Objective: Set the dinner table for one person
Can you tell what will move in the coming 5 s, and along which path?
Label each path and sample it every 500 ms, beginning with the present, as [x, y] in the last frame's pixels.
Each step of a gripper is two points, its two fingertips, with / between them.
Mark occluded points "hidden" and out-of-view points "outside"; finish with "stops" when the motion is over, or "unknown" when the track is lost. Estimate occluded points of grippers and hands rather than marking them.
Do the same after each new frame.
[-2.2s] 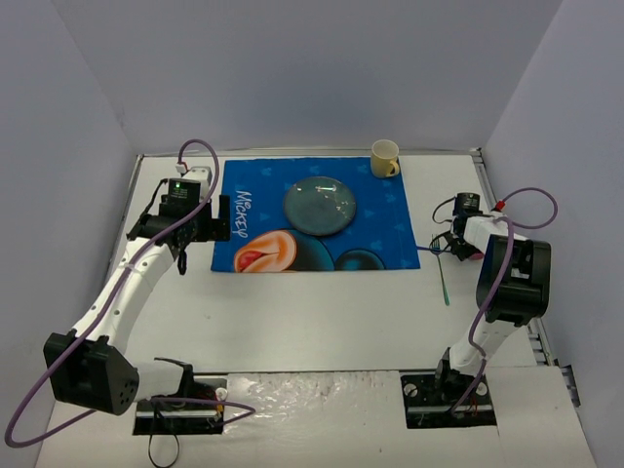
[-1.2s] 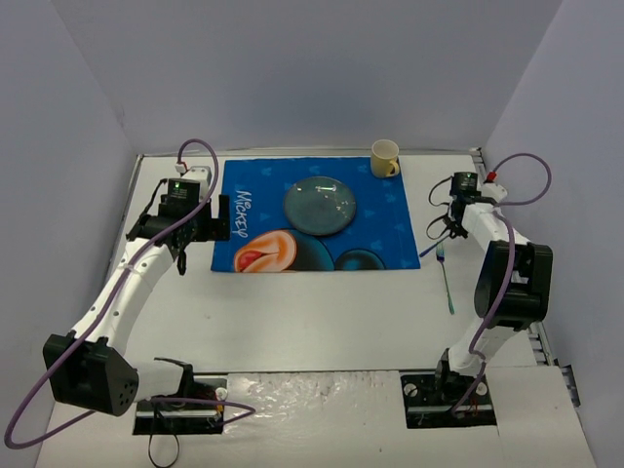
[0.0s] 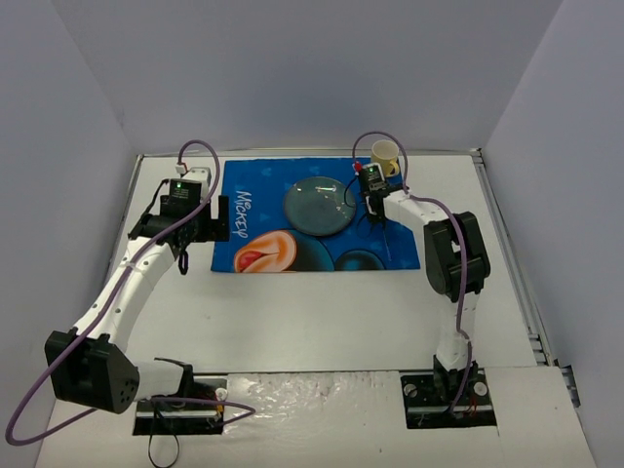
iridescent fork: hidden hidden hidden hidden hidden hidden [445, 276] [445, 276] [445, 276] [444, 275] [432, 264]
robot's right gripper: [381, 219]/[383, 218] [381, 216]/[382, 216] [380, 217]/[381, 217] [381, 218]/[383, 218] [382, 218]/[384, 218] [381, 218]/[384, 217] [398, 207]/[412, 207] [436, 258]/[452, 264] [437, 266]/[451, 272] [441, 268]/[445, 270] [442, 264]/[444, 265]

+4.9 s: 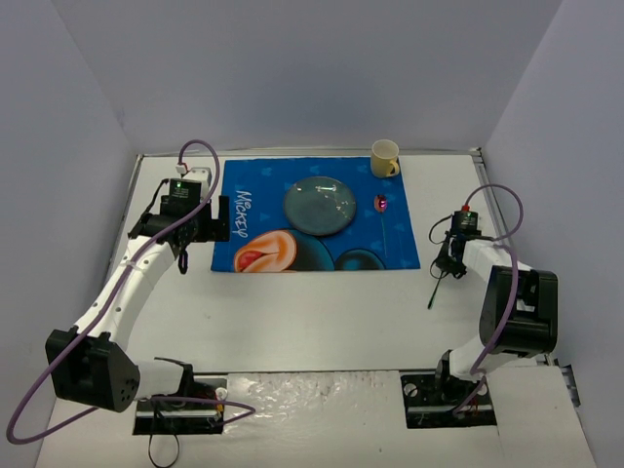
iridescent fork: [442, 273] [368, 208] [290, 221] [259, 237] stops
robot's left gripper: [186, 231]/[224, 232] [186, 232]/[223, 232] [162, 250]/[202, 246] [155, 256]/[195, 252] [155, 256]/[195, 252] [155, 256]/[195, 252] [156, 256]/[195, 252] [156, 256]/[195, 252] [172, 258]/[210, 255] [201, 252]/[237, 249] [217, 240]/[252, 238]
robot's right gripper: [443, 268]/[445, 269] [379, 194]/[381, 195] [281, 205]/[283, 205] [256, 229]/[258, 229] [258, 230]/[259, 230] [257, 226]/[259, 226] [258, 227]/[259, 227] [254, 225]/[262, 226] [277, 199]/[307, 199] [393, 199]/[432, 207] [435, 213]/[475, 227]

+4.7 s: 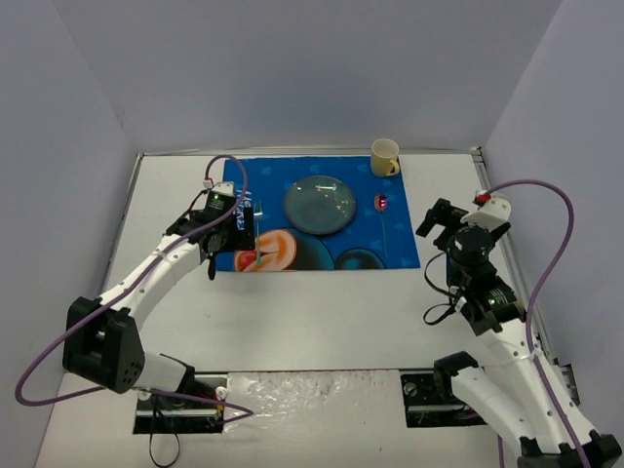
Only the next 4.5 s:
robot's left gripper: [212, 245]/[247, 243] [220, 236]/[254, 234] [227, 251]/[260, 252] [229, 252]/[261, 253] [227, 252]/[260, 253] [226, 252]/[258, 253] [226, 242]/[260, 242] [163, 208]/[208, 203] [120, 261]/[166, 249] [110, 265]/[154, 248]
robot's right gripper: [428, 211]/[468, 225] [435, 214]/[475, 228] [433, 214]/[474, 228] [431, 215]/[472, 228] [431, 215]/[472, 228] [430, 216]/[470, 228] [431, 215]/[472, 228] [454, 209]/[500, 222] [469, 227]/[518, 238] [465, 230]/[512, 241]

